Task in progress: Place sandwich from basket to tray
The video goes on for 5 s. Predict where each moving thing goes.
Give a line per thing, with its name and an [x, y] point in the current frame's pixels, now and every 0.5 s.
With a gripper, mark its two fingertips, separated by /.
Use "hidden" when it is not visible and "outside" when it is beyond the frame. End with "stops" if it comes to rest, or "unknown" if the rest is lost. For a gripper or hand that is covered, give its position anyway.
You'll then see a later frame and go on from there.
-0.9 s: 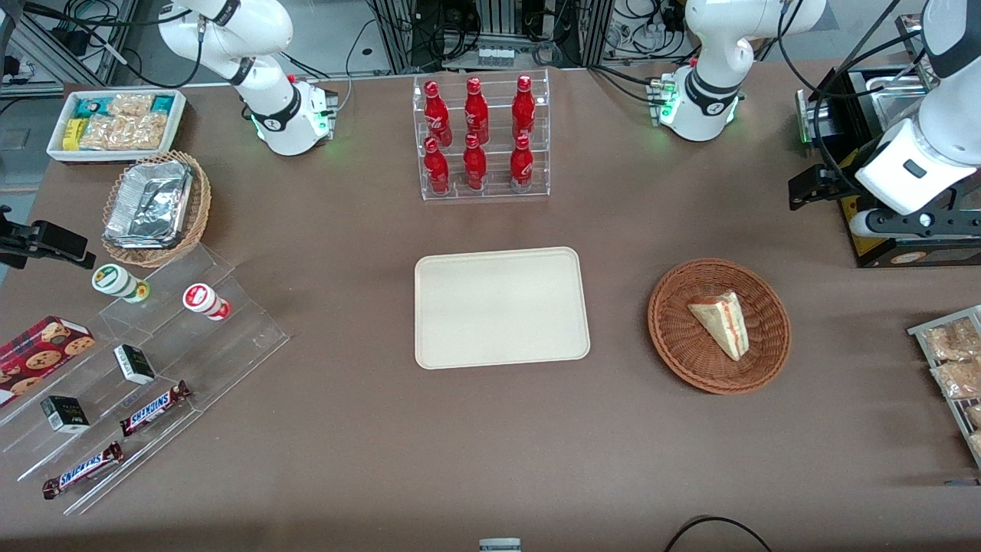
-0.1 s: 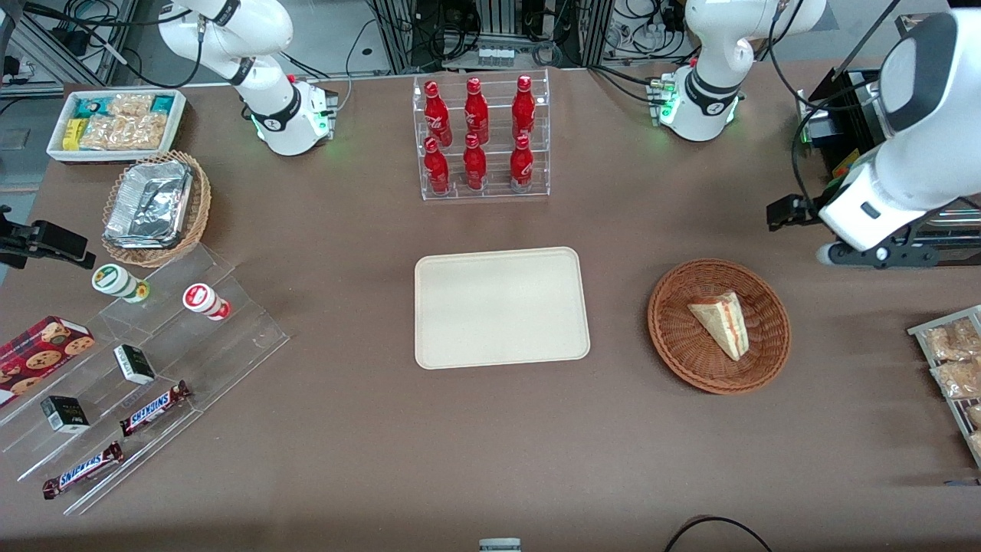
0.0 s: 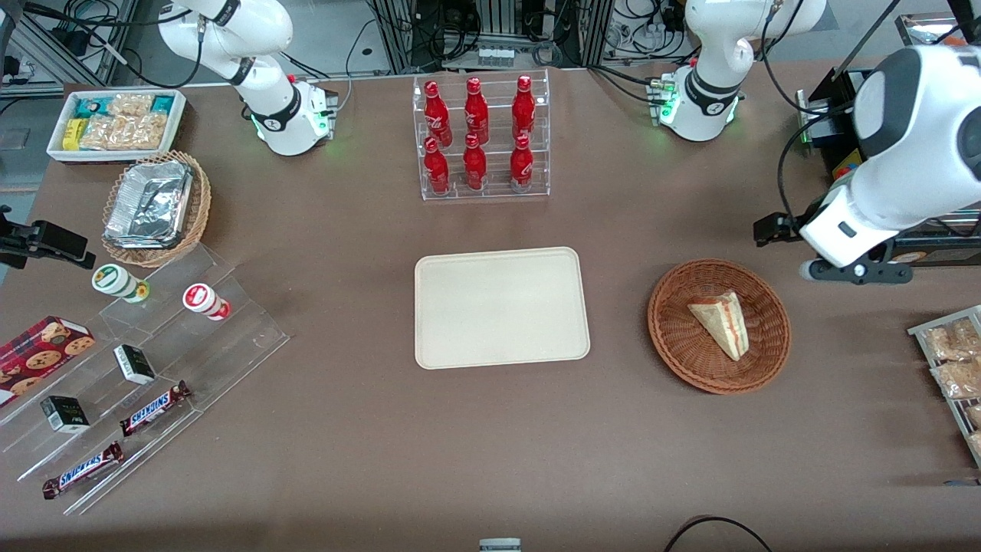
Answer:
triangular sandwich: [722, 324] [722, 324] [722, 324] [722, 324] [722, 324] [719, 323] [709, 320] [700, 317] [629, 314] [546, 311] [510, 307]
gripper: [761, 241]/[817, 243] [736, 269]/[786, 272] [723, 289]/[770, 288] [722, 310]/[755, 286] [717, 319]/[745, 292] [710, 322]/[735, 296] [717, 319]/[726, 309] [711, 305]/[717, 300] [626, 294]/[634, 291] [535, 292]/[543, 290] [499, 286]/[506, 284]

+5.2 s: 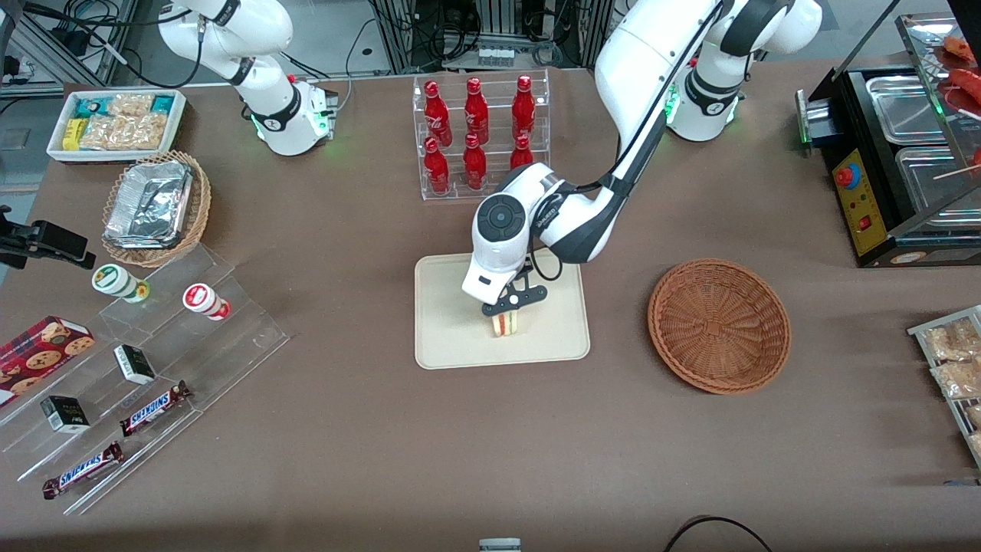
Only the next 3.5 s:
gripper: [496, 287]/[503, 285] [496, 292]/[507, 288] [473, 300]/[511, 287] [508, 293]/[553, 279] [598, 301]/[646, 290] [660, 281]/[713, 278] [735, 246]/[792, 250] [765, 220]/[824, 225]

